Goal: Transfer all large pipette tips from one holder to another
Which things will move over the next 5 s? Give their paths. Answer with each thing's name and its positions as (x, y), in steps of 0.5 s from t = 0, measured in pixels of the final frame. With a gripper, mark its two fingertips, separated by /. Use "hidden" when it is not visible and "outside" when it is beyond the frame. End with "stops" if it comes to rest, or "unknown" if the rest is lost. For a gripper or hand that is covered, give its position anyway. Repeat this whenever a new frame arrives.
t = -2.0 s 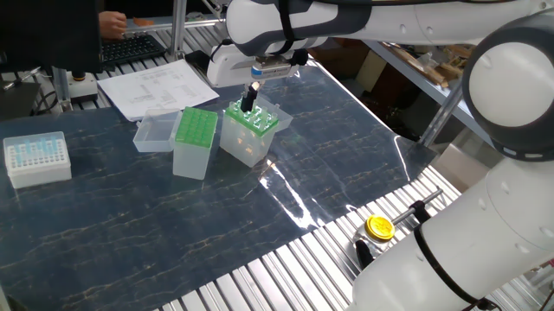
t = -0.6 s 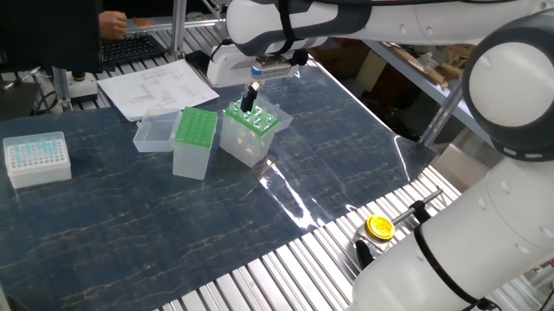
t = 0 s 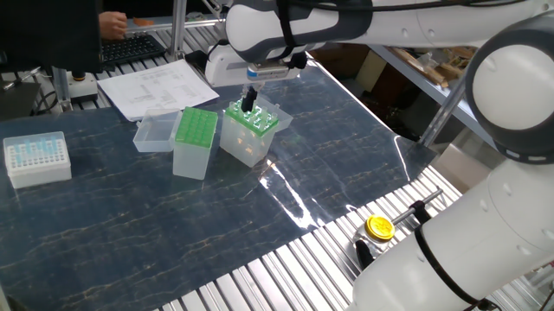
gripper: (246, 111)/(246, 111) (247, 111)/(247, 111) (247, 106)/(247, 106) (247, 106)/(247, 106) (247, 106)/(247, 106) (247, 106)/(247, 106) (247, 106)/(247, 106) (248, 108)/(248, 108) (252, 113)/(252, 113) (258, 117)/(258, 117) (263, 121)/(263, 121)

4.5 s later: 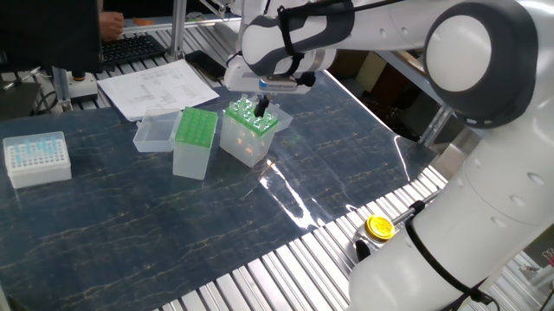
gripper: (258, 117)/(258, 117) (263, 121)/(263, 121) (265, 122)/(265, 122) (265, 122)/(265, 122) (265, 122)/(265, 122) (265, 122)/(265, 122) (279, 122)/(250, 122) (278, 125)/(248, 125) (276, 128)/(246, 127) stops

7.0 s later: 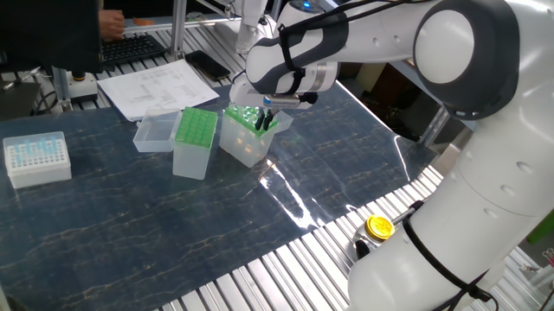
large clear pipette tip: (257, 143) (257, 142) (259, 138) (262, 131) (261, 121) (259, 109) (260, 97) (258, 90) (257, 88) (254, 88) (252, 87)
gripper: (275, 130)/(245, 130) (261, 130)/(259, 130) (266, 123)/(263, 123) (269, 116)/(267, 116) (267, 106)/(265, 106) (264, 90)/(261, 89) (265, 79)/(262, 79) (264, 71)/(261, 71) (263, 72)/(260, 71) (259, 71)/(256, 70) (257, 69)/(254, 68)

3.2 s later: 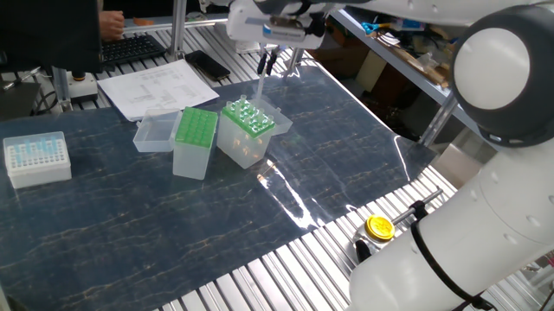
large clear pipette tip: (259, 92) (258, 89) (256, 89) (253, 87) (252, 87) (252, 87) (249, 88) (246, 89) (238, 90) (227, 94) (216, 97)
gripper: (265, 76)/(262, 75) (263, 71)/(261, 70) (262, 72)/(259, 71) (257, 69)/(254, 68) (257, 69)/(254, 69) (257, 69)/(254, 68) (257, 69)/(254, 68) (253, 69)/(249, 68) (245, 70)/(242, 69) (228, 73)/(225, 72) (220, 75)/(217, 75)

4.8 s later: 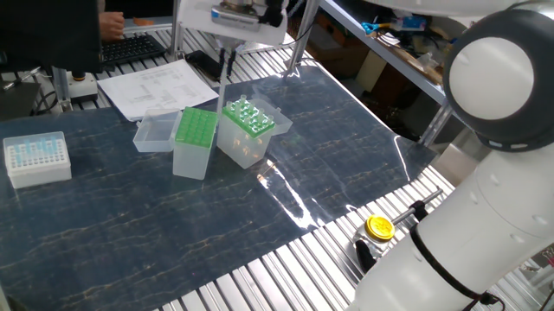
large clear pipette tip: (222, 96) (208, 100) (195, 103) (187, 107) (186, 108) (187, 109) (188, 113) (188, 120) (187, 126) (186, 132) (185, 138)
gripper: (225, 74)/(222, 73) (215, 77)/(212, 76) (199, 83)/(195, 82) (192, 86)/(188, 85) (191, 87)/(187, 86) (192, 90)/(188, 89) (193, 92)/(189, 91) (193, 101)/(190, 100) (190, 106)/(187, 105) stops

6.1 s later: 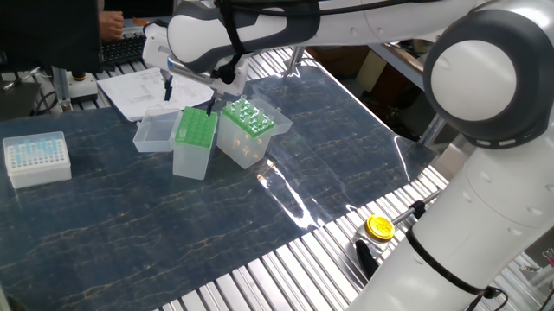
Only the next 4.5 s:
gripper: (206, 113)/(171, 101) (211, 110)/(174, 100) (219, 105)/(182, 98) (228, 101)/(192, 97) (236, 100)/(202, 99) (243, 102)/(210, 101) (251, 105)/(220, 105) (258, 111)/(226, 108) stops

